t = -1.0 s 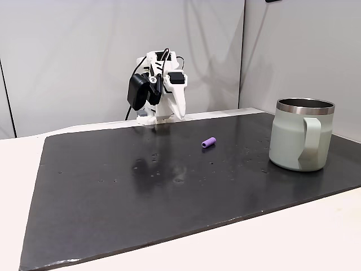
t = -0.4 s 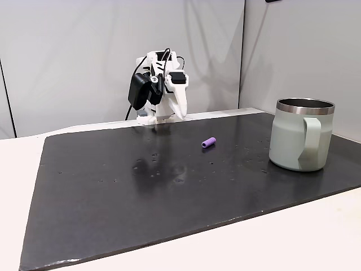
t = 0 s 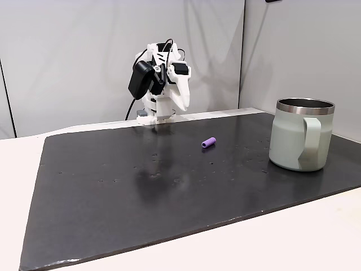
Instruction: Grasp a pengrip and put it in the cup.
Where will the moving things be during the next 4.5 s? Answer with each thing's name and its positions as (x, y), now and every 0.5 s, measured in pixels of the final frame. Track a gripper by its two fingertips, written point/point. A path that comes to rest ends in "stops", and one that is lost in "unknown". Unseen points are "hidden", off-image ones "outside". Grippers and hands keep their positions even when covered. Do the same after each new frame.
purple pen grip: (209, 142) (209, 142) (209, 142) (211, 143) (224, 129) (245, 105) (266, 82) (288, 81) hidden hidden
white robot gripper: (185, 111)/(187, 107) (191, 118)/(194, 115) (197, 141)/(210, 142) (204, 144)/(212, 145) (219, 131)/(225, 132) (239, 109)/(247, 107) (260, 86)/(268, 82) (282, 86)/(290, 81) (292, 91)/(306, 81) (300, 95)/(320, 80)

